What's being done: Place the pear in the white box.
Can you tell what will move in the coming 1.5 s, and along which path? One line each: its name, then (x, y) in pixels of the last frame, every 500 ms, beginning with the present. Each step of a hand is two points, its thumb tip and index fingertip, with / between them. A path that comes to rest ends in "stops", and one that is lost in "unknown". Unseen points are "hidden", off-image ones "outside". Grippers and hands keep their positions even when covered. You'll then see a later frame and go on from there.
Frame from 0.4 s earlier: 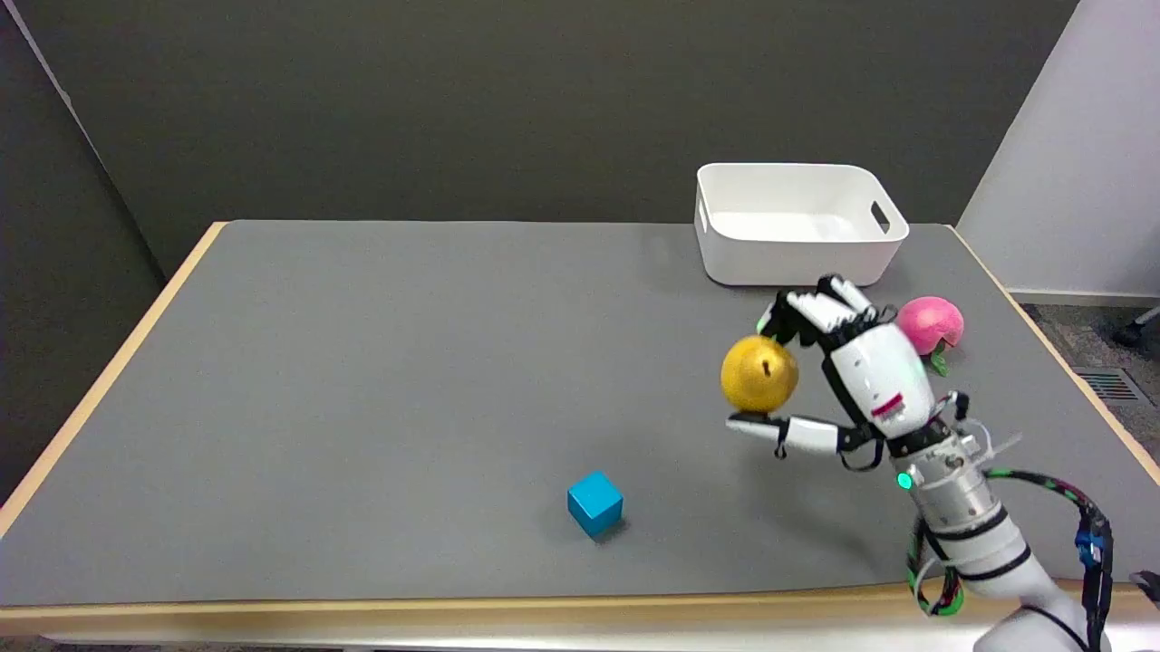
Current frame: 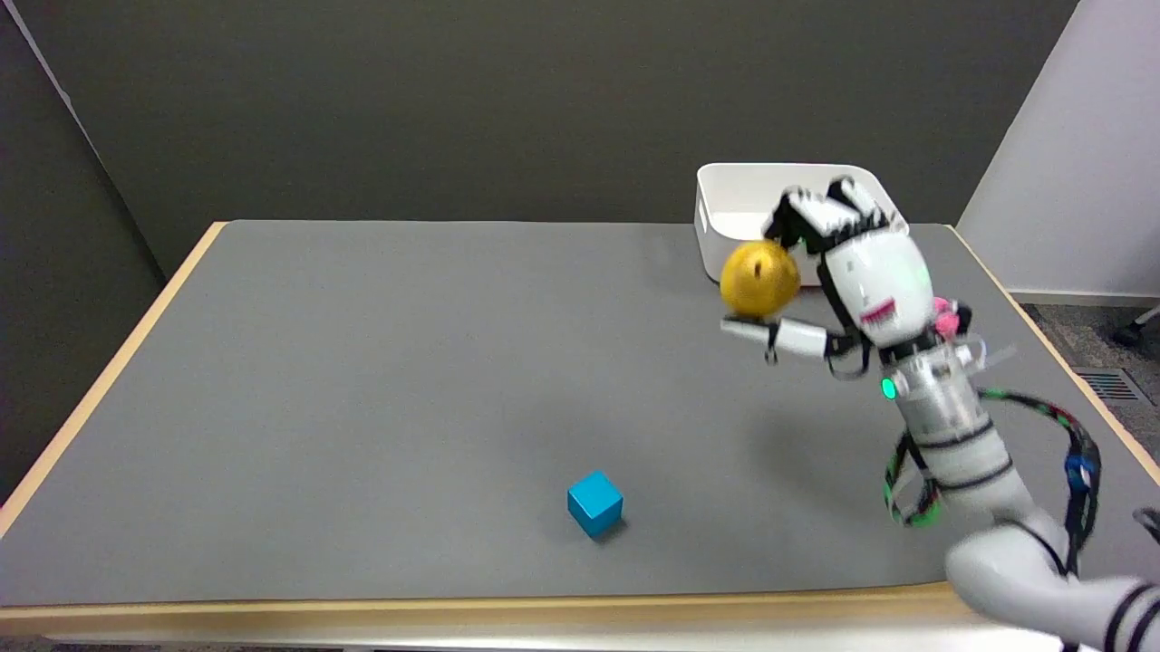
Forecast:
yellow pear: (759, 279) (759, 159) (783, 167) (807, 176)
white robot hand: (723, 324)/(768, 241) (721, 199)/(770, 127) (746, 201)/(798, 146) (770, 203)/(826, 165)

